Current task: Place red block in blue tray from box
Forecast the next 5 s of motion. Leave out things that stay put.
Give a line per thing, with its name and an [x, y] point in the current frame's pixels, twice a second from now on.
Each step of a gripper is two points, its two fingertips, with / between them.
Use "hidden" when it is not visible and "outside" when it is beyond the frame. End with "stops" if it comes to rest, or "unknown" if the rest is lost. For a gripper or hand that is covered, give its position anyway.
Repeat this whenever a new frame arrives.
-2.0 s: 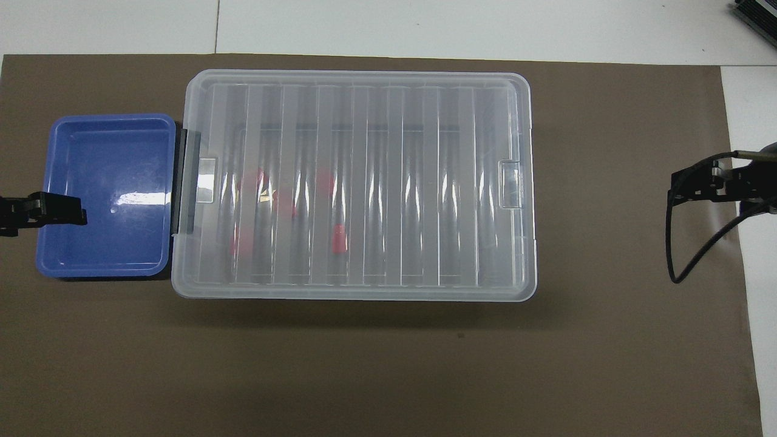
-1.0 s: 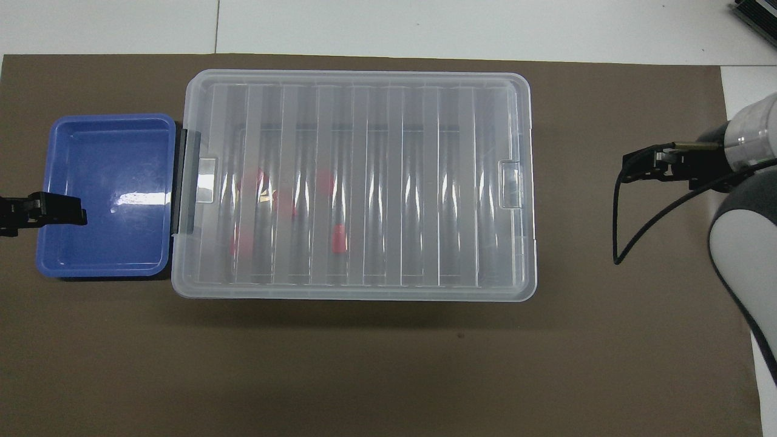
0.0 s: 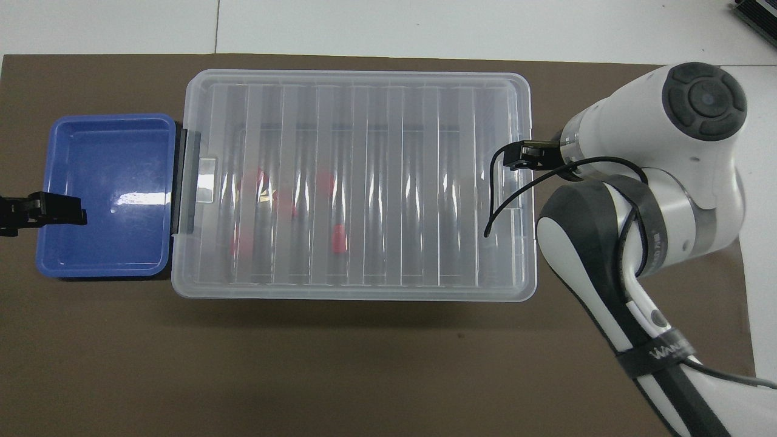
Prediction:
clear plastic box lid: [356, 185] [356, 185] [367, 185] [405, 185] [450, 186] [486, 186] [495, 186] stops
red block: [285, 205] [285, 205] [285, 205] [285, 205] [285, 205] [285, 205] [285, 205] [286, 207] [268, 212] [192, 202] [100, 204]
robot's left gripper: [78, 216]/[13, 228] [78, 216]/[13, 228] [78, 216]/[13, 228] [83, 212]/[17, 224] [187, 166]/[135, 196] [266, 162]/[223, 186] [301, 178]/[264, 199] [302, 190]/[267, 209] [281, 208]/[267, 216] [206, 190]/[189, 201] [82, 196]/[61, 201]
robot's right gripper: [568, 170]/[517, 164] [560, 187]/[510, 182] [584, 187]/[532, 186] [620, 184]/[569, 187] [663, 180]/[613, 188] [696, 176]/[647, 189] [703, 175]/[654, 188] [720, 185]/[661, 189] [720, 186]/[657, 178] [718, 183]/[651, 177] [709, 189]/[643, 184]

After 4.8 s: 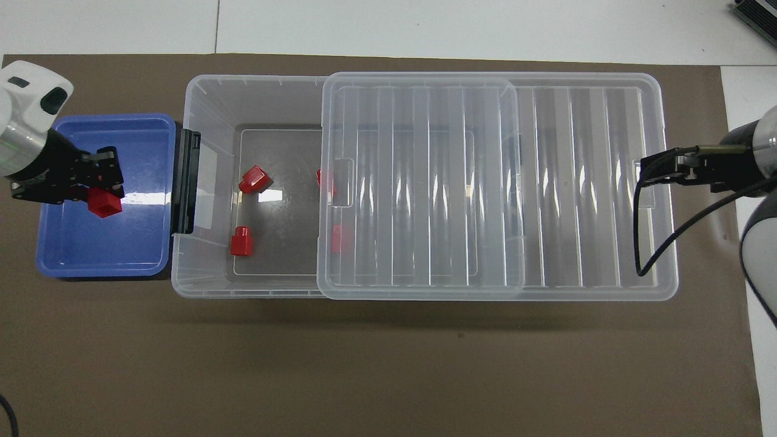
red block: [103, 202] [91, 208] [92, 214] [105, 216] stops
robot's left gripper: [117, 191]/[96, 198] [85, 195]/[66, 198] [100, 214]/[84, 214] [115, 211]/[99, 211] [116, 207]/[82, 207] [77, 175]/[21, 182] [89, 188]/[24, 192] [91, 191]/[26, 195] [100, 190]/[35, 199] stops
robot's right gripper: [712, 184]/[645, 179] [706, 193]/[641, 188] [706, 194]/[640, 189] [705, 194]/[640, 189] [710, 195]/[645, 189] [724, 192]/[660, 184] [736, 184]/[698, 178] [725, 169]/[724, 169] [701, 173]/[700, 173] [668, 176]/[668, 176] [660, 172]/[660, 172]

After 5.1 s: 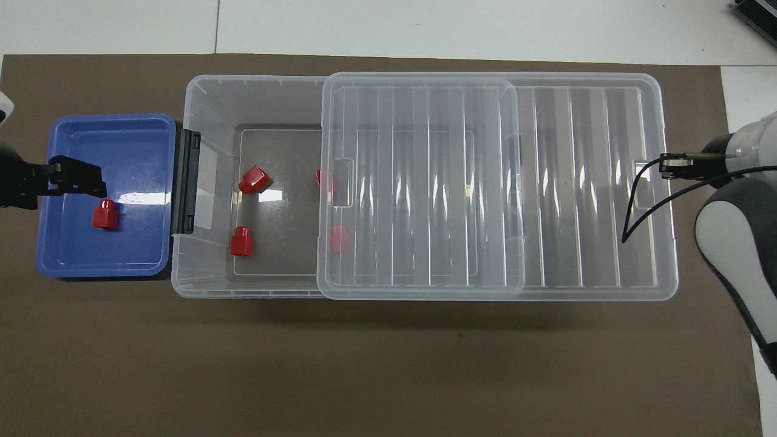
clear plastic box lid: [495, 186] [495, 186] [473, 186] [406, 184] [364, 184] [350, 184] stops
robot's right gripper: [667, 173]/[667, 173] [687, 180]/[686, 180] [645, 176]/[645, 177] [581, 179]/[581, 179] [537, 189]/[536, 189] [558, 185]/[557, 185] [631, 201]/[621, 201] [688, 199]/[635, 190] [741, 191]/[674, 178] [757, 205]/[688, 191] [743, 209]/[676, 195]

